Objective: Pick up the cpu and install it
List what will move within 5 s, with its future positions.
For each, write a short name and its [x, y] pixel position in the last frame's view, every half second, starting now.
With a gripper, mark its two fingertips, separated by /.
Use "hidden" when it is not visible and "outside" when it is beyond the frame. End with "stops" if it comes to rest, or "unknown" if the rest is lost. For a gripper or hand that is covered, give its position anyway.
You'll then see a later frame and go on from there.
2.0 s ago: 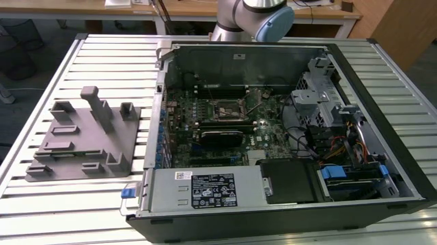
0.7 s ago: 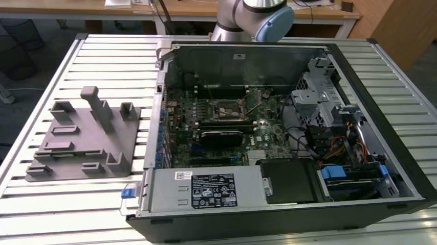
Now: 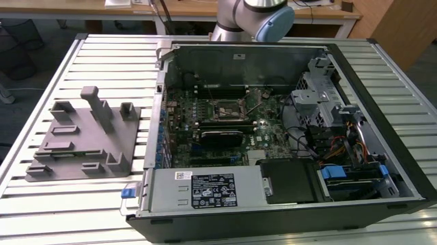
silver square CPU: hidden hidden [7, 37] [21, 39] [39, 41] [58, 44] [75, 45] [89, 46] [103, 47] [118, 48] [133, 50]
gripper: outside [13, 57]/outside [31, 59]/[1, 59] [47, 61]/[18, 61] [63, 63]/[34, 63] [79, 64]/[51, 64] [94, 65]/[66, 65] [108, 66]/[80, 65] [121, 66]/[93, 66] [136, 67]/[109, 67] [150, 67]/[124, 67]

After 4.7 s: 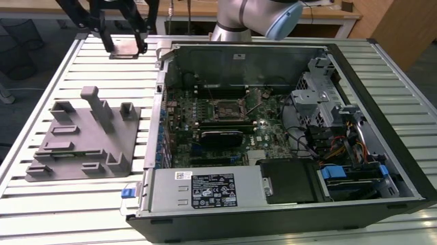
silver square CPU: [124, 49] [139, 50] [156, 51] [173, 52] [183, 52] [190, 53] [195, 53] [199, 53] [204, 54] [213, 54] [220, 54]
gripper: [142, 67]/[115, 67] [156, 67]/[129, 67] [169, 68]/[143, 68] [186, 68]/[161, 68] [196, 69]/[171, 69] [203, 69]/[178, 69] [208, 69]/[183, 69] [210, 69]/[185, 69] [215, 69]/[191, 69] [224, 69]/[199, 69] [230, 68]/[206, 68]

